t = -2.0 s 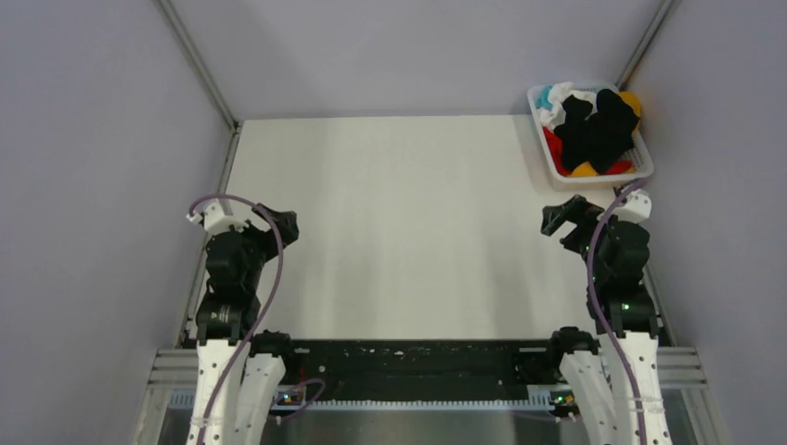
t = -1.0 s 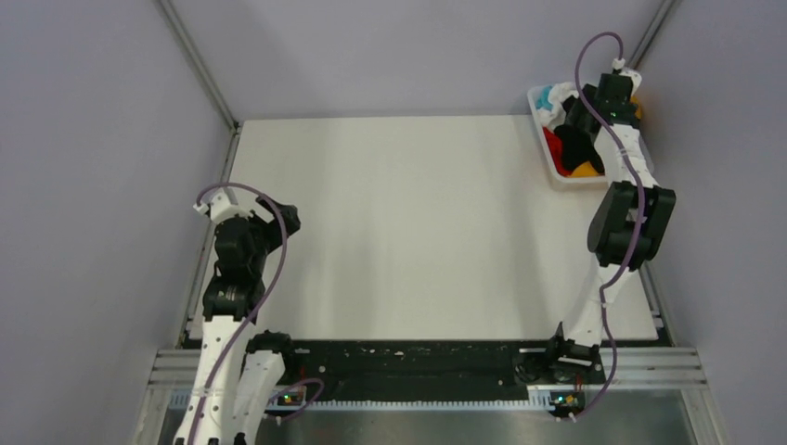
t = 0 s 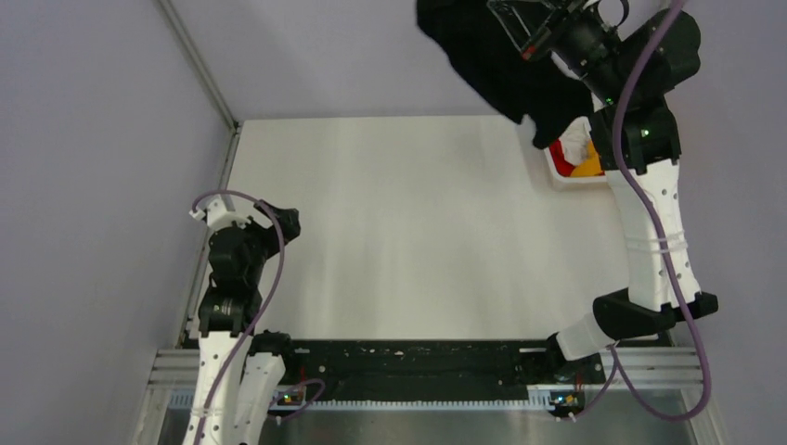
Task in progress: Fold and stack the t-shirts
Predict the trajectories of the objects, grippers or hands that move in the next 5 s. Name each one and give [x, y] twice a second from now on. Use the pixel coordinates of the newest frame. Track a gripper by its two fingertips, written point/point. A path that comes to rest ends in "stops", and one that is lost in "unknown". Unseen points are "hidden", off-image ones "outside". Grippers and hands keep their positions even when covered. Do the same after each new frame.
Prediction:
black t-shirt: [510, 61] [394, 238] [432, 270] [433, 270] [433, 273] [424, 253] [415, 242] [425, 257] [430, 269] [413, 263] [413, 263]
robot's left gripper: [267, 228]/[295, 210] [259, 243]/[286, 221] [312, 274]/[336, 256] [377, 334]/[405, 340] [414, 321]/[414, 321] [372, 265]/[372, 265] [325, 182]/[325, 182] [265, 159]/[265, 159] [311, 188]/[323, 187] [297, 206]/[329, 195] [275, 263]/[301, 241]
robot's right gripper: outside [458, 114]/[459, 114] [492, 208]/[527, 212] [438, 195]/[467, 191] [408, 210]/[433, 201] [437, 189]/[437, 189] [492, 84]/[492, 84] [603, 57]/[603, 57] [524, 136]/[524, 136] [470, 169]/[506, 170] [369, 299]/[389, 278]

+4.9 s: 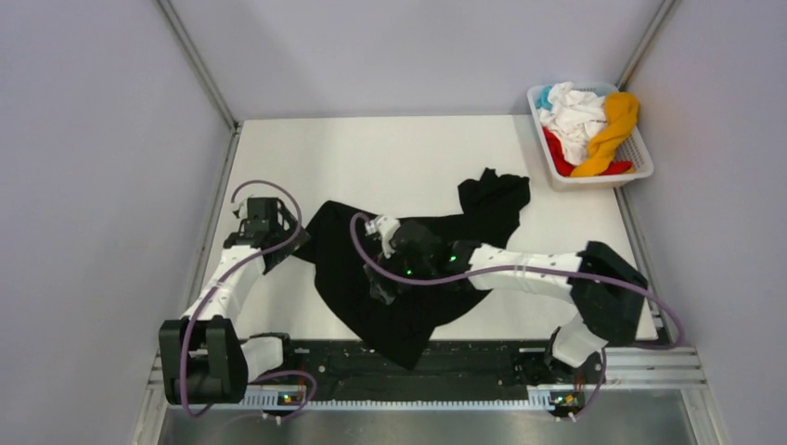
black t-shirt: [413, 263] [413, 263] [413, 263] [413, 263] [413, 263] [411, 264] [411, 265] [406, 261] [396, 252] [406, 138] [430, 206]
robot's left gripper: [276, 261]/[303, 239] [273, 268]/[297, 243] [274, 265]/[298, 241] [275, 263]/[298, 239] [276, 264]/[299, 240] [291, 256]/[308, 239] [319, 233]/[324, 230] [305, 237]/[305, 237] [288, 182]/[288, 182] [195, 107]/[195, 107] [114, 114]/[114, 114]
robot's right gripper: [373, 292]/[393, 271] [353, 305]/[374, 291] [366, 302]/[380, 293] [370, 307]/[382, 300] [378, 301]/[378, 301] [442, 238]/[442, 238] [468, 235]/[468, 235] [472, 231]/[472, 231] [491, 184]/[491, 184] [585, 48]/[585, 48] [625, 66]/[625, 66]

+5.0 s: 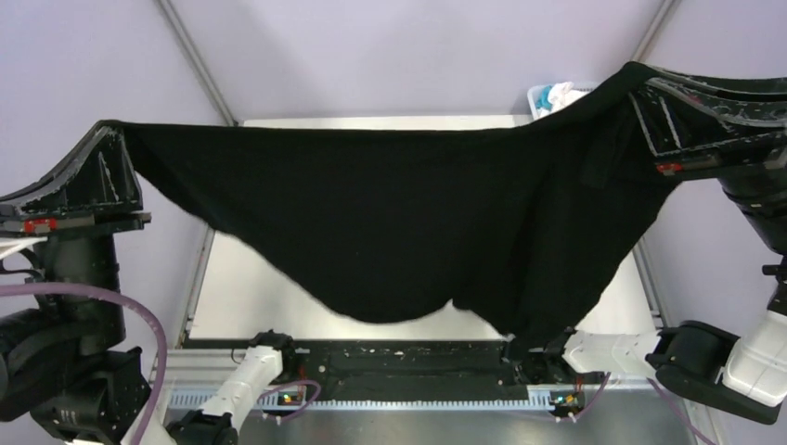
black t-shirt: [430, 207] [373, 239] [385, 252] [385, 246] [381, 246] [381, 246] [382, 244] [382, 243] [383, 243] [395, 230] [403, 219]
robot's left gripper: [114, 113]/[114, 113] [251, 89]/[251, 89] [282, 161]/[310, 153] [280, 153]/[310, 140] [353, 228]/[382, 220] [346, 241]/[375, 232] [345, 240]/[375, 232] [344, 240]/[373, 231] [320, 230]/[350, 218] [322, 225]/[350, 212] [340, 201]/[365, 185]
robot's right gripper: [624, 66]/[624, 66] [496, 71]/[496, 71] [437, 147]/[448, 140] [436, 147]/[468, 137] [444, 183]/[467, 162] [450, 166]/[472, 146] [462, 129]/[488, 115] [461, 157]/[492, 152] [446, 243]/[479, 243] [458, 208]/[489, 211] [475, 165]/[503, 170]

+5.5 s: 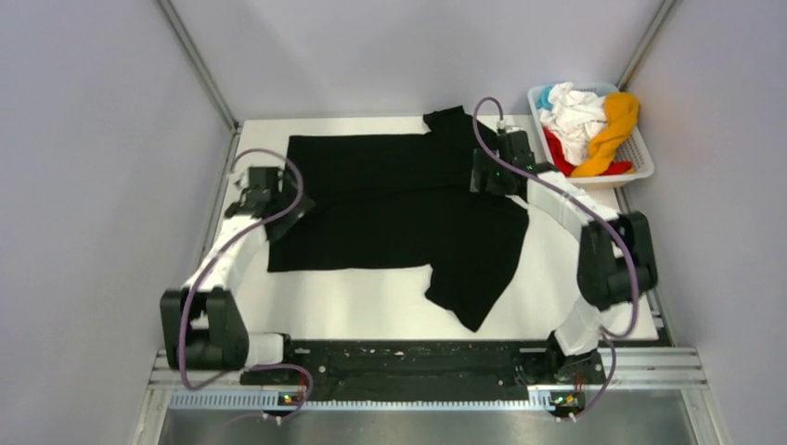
robot's left gripper: [283, 230]/[308, 207] [267, 281]/[281, 259] [275, 253]/[276, 251] [273, 263]/[273, 263] [270, 265]/[270, 265] [271, 266]/[271, 266] [262, 278]/[262, 278] [267, 279]/[267, 279] [268, 239]/[268, 239] [270, 223]/[270, 223] [269, 207]/[269, 207]
robot's right gripper: [476, 185]/[508, 188] [479, 202]/[511, 207] [488, 203]/[521, 209] [483, 221]/[517, 224] [459, 318]/[485, 308] [473, 317]/[474, 316] [491, 344]/[491, 344] [489, 330]/[489, 330] [491, 256]/[491, 256] [498, 212]/[498, 212] [498, 189]/[498, 189]

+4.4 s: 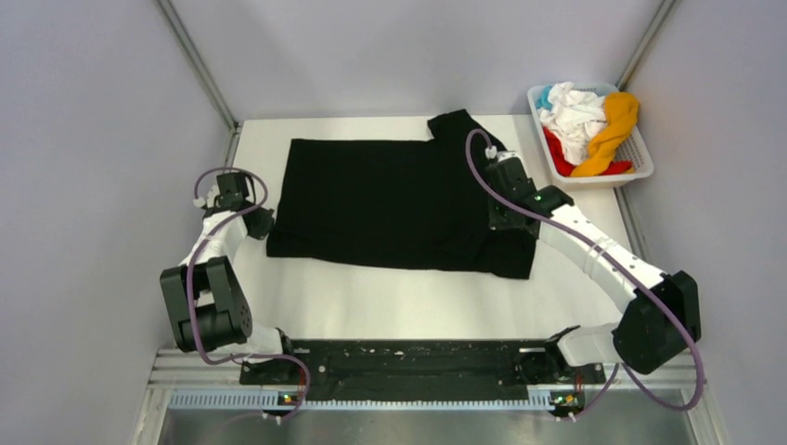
black t-shirt: [406, 200] [406, 196] [406, 193] [406, 192] [406, 192] [407, 197] [409, 212] [412, 227] [413, 235] [413, 235] [420, 246]
robot's left gripper: [270, 225]/[270, 225] [269, 209]/[269, 209] [268, 208]/[276, 195] [254, 196]/[273, 168] [304, 215]/[327, 194] [298, 218]/[321, 198] [299, 224]/[321, 202] [296, 279]/[318, 254] [290, 283]/[313, 257] [278, 246]/[303, 221] [271, 222]/[296, 200]
robot's right gripper: [498, 219]/[498, 219] [498, 192]/[498, 192] [486, 179]/[487, 179] [468, 184]/[498, 185] [448, 211]/[475, 218] [421, 171]/[448, 175] [453, 225]/[482, 228] [477, 272]/[507, 277] [475, 255]/[506, 262] [459, 237]/[488, 244] [473, 257]/[502, 267]

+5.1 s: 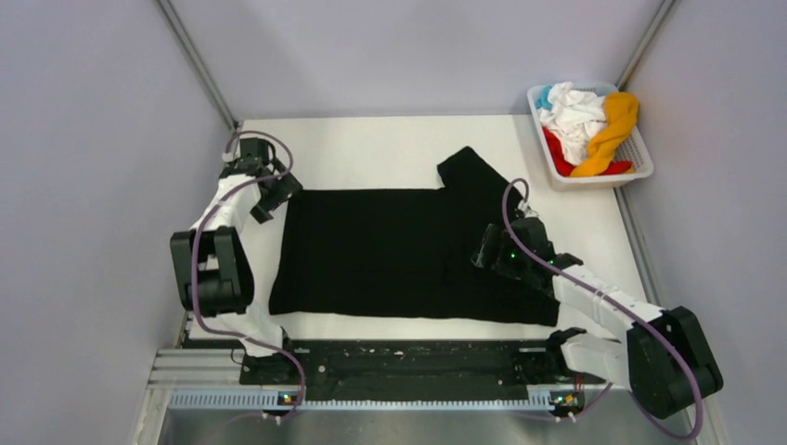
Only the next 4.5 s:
black t-shirt: [421, 248] [421, 248] [421, 248] [421, 248] [421, 248] [421, 248] [421, 248] [420, 250] [417, 260] [416, 270]
robot's left gripper: [272, 215]/[297, 194] [278, 191]/[300, 180] [290, 193]/[302, 188] [298, 193]/[298, 193] [298, 195]/[298, 195] [298, 195]/[298, 195] [298, 195]/[298, 195] [298, 205]/[298, 205] [296, 211]/[296, 211] [284, 230]/[284, 230]
robot's right gripper: [474, 257]/[503, 267] [468, 207]/[500, 213] [470, 210]/[501, 216] [472, 207]/[504, 212] [453, 150]/[482, 153] [448, 152]/[470, 151] [462, 162]/[466, 162] [470, 172]/[470, 172] [482, 179]/[482, 179] [496, 223]/[496, 223]

